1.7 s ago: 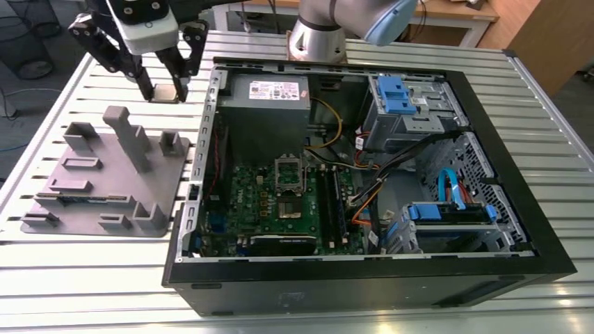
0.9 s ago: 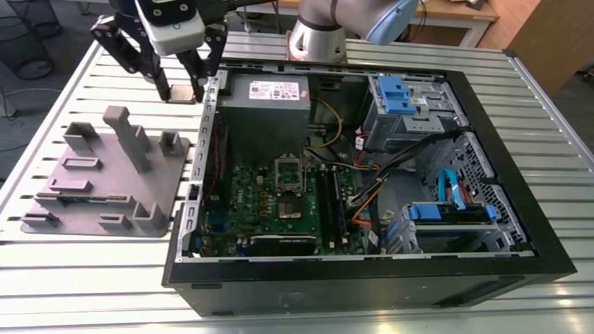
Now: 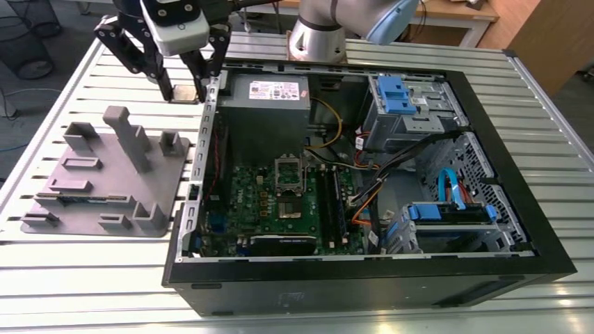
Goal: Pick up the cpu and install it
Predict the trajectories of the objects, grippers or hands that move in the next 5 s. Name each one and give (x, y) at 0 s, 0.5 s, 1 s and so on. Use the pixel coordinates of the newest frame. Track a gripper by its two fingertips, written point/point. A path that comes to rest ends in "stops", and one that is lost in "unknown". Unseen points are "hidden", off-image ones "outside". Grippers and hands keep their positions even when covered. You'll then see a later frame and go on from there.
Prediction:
square silver CPU chip: (185, 93) (186, 93) (188, 93) (190, 94) (192, 94) (193, 94) (195, 94) (197, 94) (199, 94) stops
gripper: (203, 104)/(174, 104) (205, 104)/(175, 104) (207, 104)/(177, 104) (208, 104)/(179, 104) (210, 104)/(181, 104) (212, 104)/(183, 104) (213, 104)/(184, 104) (215, 104)/(186, 104) (217, 104)/(188, 104) stops

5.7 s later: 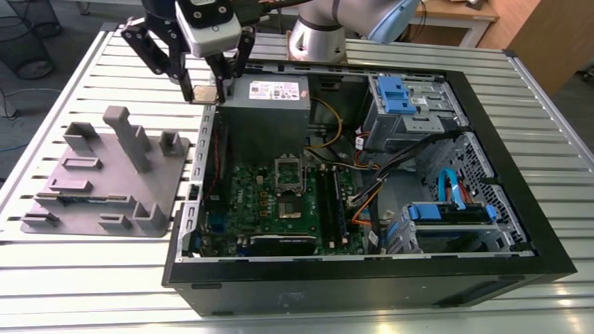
square silver CPU chip: (205, 94) (207, 94) (209, 94) (211, 95) (213, 95) (215, 95) (216, 95) (218, 95) (222, 95) (224, 95) (227, 96)
gripper: (223, 104)/(194, 104) (225, 104)/(195, 104) (226, 104)/(197, 104) (229, 104)/(199, 104) (230, 104)/(201, 104) (232, 104)/(203, 104) (234, 104)/(205, 104) (235, 104)/(206, 104) (240, 104)/(211, 104) stops

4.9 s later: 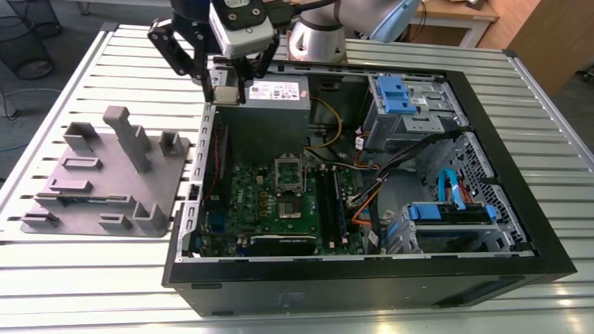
square silver CPU chip: (226, 96) (231, 96) (236, 96) (245, 96) (254, 97) (259, 97) (262, 98) (262, 99) (261, 101) (261, 105) (261, 109)
gripper: (243, 104)/(214, 104) (245, 104)/(216, 104) (252, 105)/(223, 104) (262, 105)/(234, 105) (271, 105)/(243, 105) (277, 106)/(249, 105) (278, 106)/(249, 105) (278, 106)/(249, 106) (278, 110)/(249, 109) (278, 113)/(249, 113) (278, 118)/(249, 118)

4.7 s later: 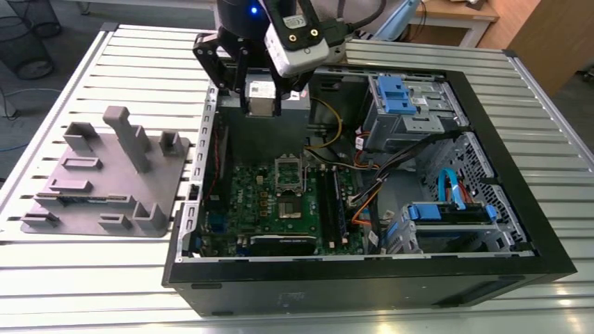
square silver CPU chip: (261, 107) (261, 110) (261, 114) (261, 118) (261, 122) (263, 126) (265, 131) (269, 134) (274, 139) (277, 145) (278, 147)
gripper: (278, 115)/(249, 115) (278, 120)/(249, 119) (278, 124)/(249, 123) (278, 127)/(249, 126) (278, 130)/(249, 130) (278, 135)/(249, 135) (282, 138)/(254, 138) (288, 142)/(260, 142) (293, 147)/(265, 147) (294, 154)/(267, 153) (294, 158)/(267, 158)

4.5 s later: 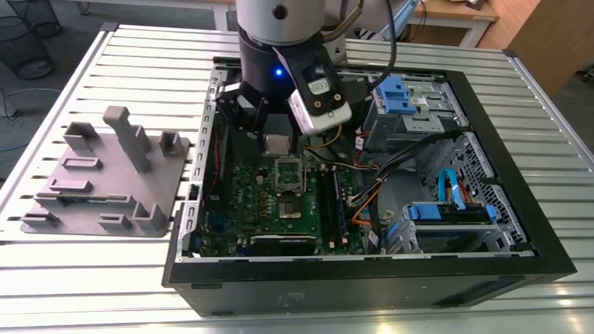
square silver CPU chip: (277, 145) (278, 147) (279, 149) (280, 150) (281, 152) (281, 154) (281, 156) (281, 160) (281, 165) (280, 169) (280, 173)
gripper: (294, 154)/(267, 153) (294, 158)/(267, 158) (294, 161)/(268, 161) (296, 161)/(269, 161) (298, 161)/(271, 161) (298, 161)/(271, 161) (298, 164)/(271, 164) (298, 169)/(271, 169) (298, 174)/(271, 174) (297, 178)/(271, 178) (297, 182)/(271, 182)

